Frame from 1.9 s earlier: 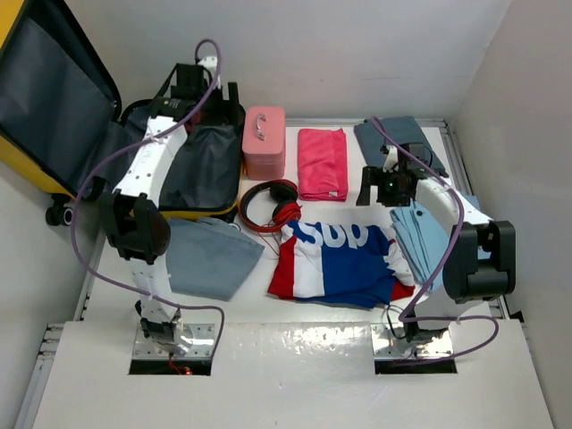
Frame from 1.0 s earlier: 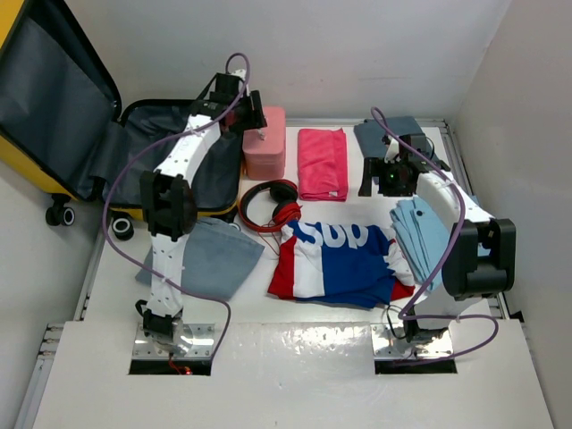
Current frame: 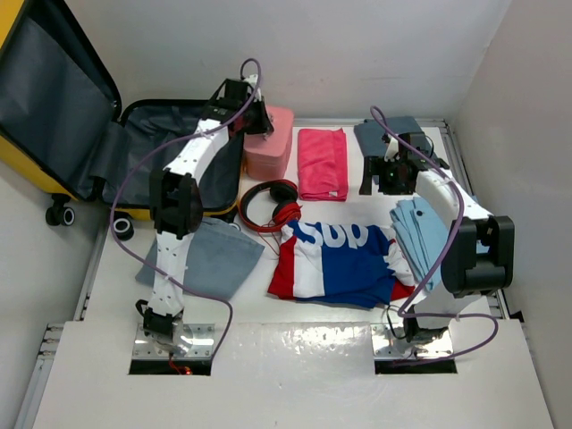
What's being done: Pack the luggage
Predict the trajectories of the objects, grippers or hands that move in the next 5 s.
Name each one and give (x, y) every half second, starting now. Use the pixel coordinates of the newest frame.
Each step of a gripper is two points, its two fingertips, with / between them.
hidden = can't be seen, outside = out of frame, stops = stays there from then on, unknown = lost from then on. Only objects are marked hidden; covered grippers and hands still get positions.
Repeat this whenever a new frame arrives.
pink cosmetic case: (267, 142) (239, 87) (168, 88) (147, 119) (179, 129) (190, 130) (195, 133) (195, 133) (195, 133) (199, 131) (210, 129)
robot's left gripper: (272, 128)/(272, 128) (266, 93)/(266, 93) (137, 50)/(138, 50) (162, 123)/(163, 123) (194, 120)/(203, 125) (204, 120)/(229, 125) (150, 99)/(175, 97) (169, 141)/(185, 133) (172, 141)/(187, 133) (174, 140)/(189, 132) (190, 131)/(203, 126)
robot's right gripper: (362, 191)/(388, 192) (358, 181)/(383, 182) (350, 183)/(374, 183) (344, 183)/(368, 183) (346, 183)/(371, 182) (327, 156)/(350, 155) (258, 126)/(278, 127) (224, 143)/(242, 145) (223, 133)/(241, 135) (222, 138)/(242, 136) (231, 147)/(246, 146)

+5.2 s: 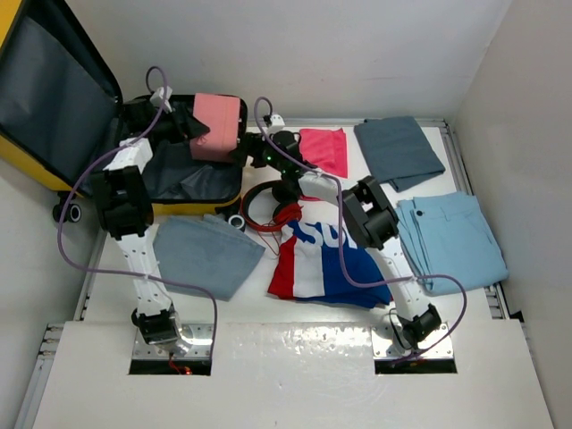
red and black headphones: (272, 206) (272, 206) (272, 206) (272, 206) (272, 206) (272, 206) (272, 206) (272, 190) (275, 139) (220, 108) (142, 117)
bright pink towel: (323, 164) (323, 164) (323, 164) (323, 164) (322, 167) (319, 175) stops
robot's left gripper: (195, 133)/(210, 129) (161, 114)/(186, 107) (278, 102)/(301, 120) (303, 151)/(311, 173) (316, 175)/(323, 195) (293, 143)/(304, 164) (261, 171)/(269, 190) (266, 187)/(269, 195) (286, 153)/(287, 154) (153, 85)/(154, 85) (112, 122)/(113, 122)
robot's right gripper: (232, 152)/(249, 151) (271, 116)/(292, 116) (350, 135)/(370, 143) (379, 155)/(400, 164) (383, 158)/(405, 167) (379, 159)/(400, 167) (376, 158)/(396, 166) (377, 159)/(396, 167) (377, 156)/(395, 164) (360, 162)/(377, 170) (347, 157)/(364, 164)

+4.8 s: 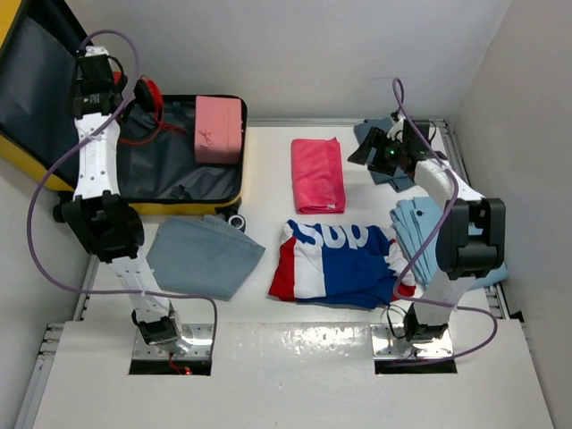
red and black headphones: (134, 107) (156, 132) (170, 148) (170, 148) (170, 148) (170, 148) (170, 148) (170, 148) (170, 148) hidden hidden
gray-blue folded cloth: (200, 257) (200, 257) (200, 257) (200, 257) (200, 256) (200, 254) (197, 244) (191, 225) (178, 203) (161, 182) (158, 164)
robot's left gripper: (98, 111)/(99, 111) (139, 146)/(140, 146) (145, 130)/(172, 127) (187, 146)/(204, 173) (200, 241)/(191, 272) (210, 277)/(193, 304) (217, 260)/(213, 278) (213, 212)/(213, 212) (171, 174)/(171, 174) (155, 124)/(155, 124) (163, 118)/(163, 118)
robot's right gripper: (350, 159)/(367, 166) (346, 159)/(364, 166) (348, 160)/(365, 167) (356, 168)/(374, 174) (358, 184)/(376, 188) (362, 190)/(380, 194) (363, 187)/(381, 191) (364, 184)/(381, 189) (355, 179)/(372, 184) (351, 178)/(368, 182) (351, 170)/(369, 174)

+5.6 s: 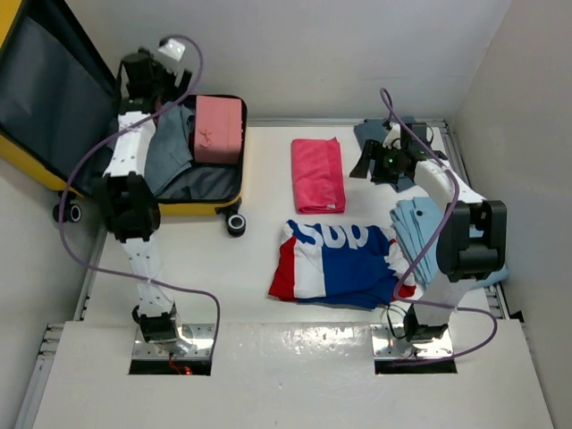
bright pink towel: (318, 176) (318, 176) (318, 176) (317, 181) (279, 144) (201, 142) (172, 155) (165, 169) (157, 183) stops
robot's left gripper: (154, 71)/(182, 85) (295, 121)/(310, 143) (307, 170)/(317, 190) (310, 185)/(314, 197) (289, 160)/(289, 160) (172, 126)/(172, 126) (150, 189)/(150, 189) (124, 164)/(151, 175) (217, 145)/(236, 167) (265, 226)/(282, 238) (274, 243)/(290, 249)
robot's right gripper: (354, 174)/(372, 178) (368, 184)/(386, 191) (380, 189)/(398, 197) (380, 187)/(398, 196) (370, 187)/(386, 194) (358, 182)/(374, 188) (355, 175)/(371, 180) (354, 177)/(371, 181) (380, 211)/(400, 216) (387, 260)/(410, 266) (384, 263)/(398, 266)

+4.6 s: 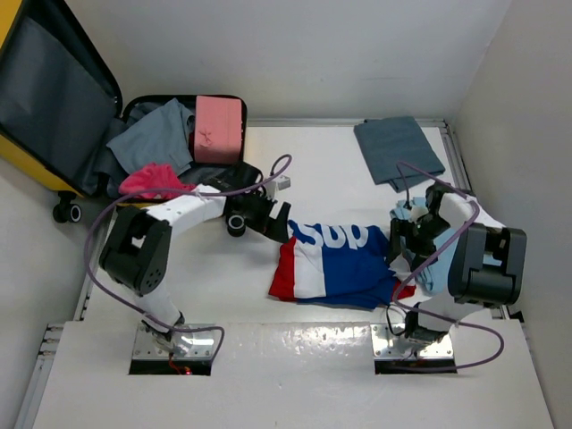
red, white and blue shirt: (339, 265) (336, 263) (313, 242) (242, 162) (191, 165) (173, 164) (177, 166) stops
robot's left gripper: (270, 231)/(288, 241) (281, 246)/(288, 249) (283, 220)/(283, 220) (189, 143)/(189, 143) (135, 156)/(135, 156) (126, 150)/(126, 150) (130, 164)/(149, 166) (126, 100)/(138, 102) (220, 166)/(223, 168) (207, 162)/(226, 171) (190, 83)/(218, 96)
robot's right gripper: (387, 264)/(409, 270) (382, 263)/(389, 264) (354, 235)/(354, 235) (295, 174)/(295, 174) (238, 165)/(238, 165) (222, 170)/(222, 170) (236, 170)/(236, 170) (257, 163)/(267, 161) (318, 158)/(329, 159) (378, 186)/(398, 187) (404, 241)/(430, 238)

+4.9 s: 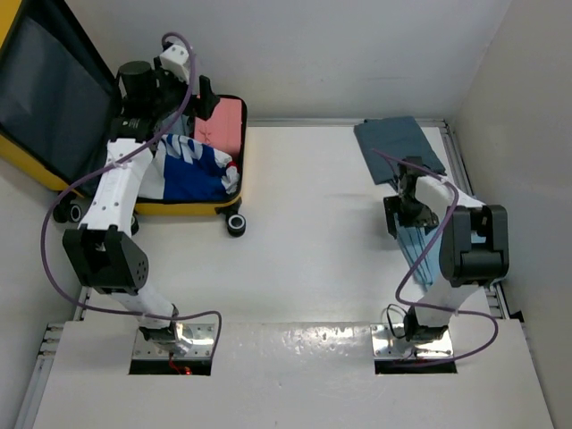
light blue folded trousers: (449, 243) (431, 242) (373, 243) (339, 243) (336, 241) (328, 237) (287, 138) (210, 117) (169, 133) stops
robot's left gripper: (190, 84)/(218, 97) (196, 107)/(222, 119) (266, 157)/(280, 168) (289, 193)/(303, 198) (294, 216)/(311, 221) (303, 221)/(303, 221) (259, 134)/(259, 134) (159, 104)/(160, 104) (135, 140)/(136, 140) (128, 127)/(148, 124) (156, 51)/(186, 60)
robot's right gripper: (398, 236)/(425, 233) (397, 229)/(398, 229) (333, 244)/(348, 236) (370, 250)/(391, 264) (367, 248)/(385, 264) (362, 244)/(363, 245) (326, 142)/(328, 142) (240, 122)/(241, 122) (239, 133)/(251, 132) (297, 136)/(310, 137) (350, 143)/(368, 143)

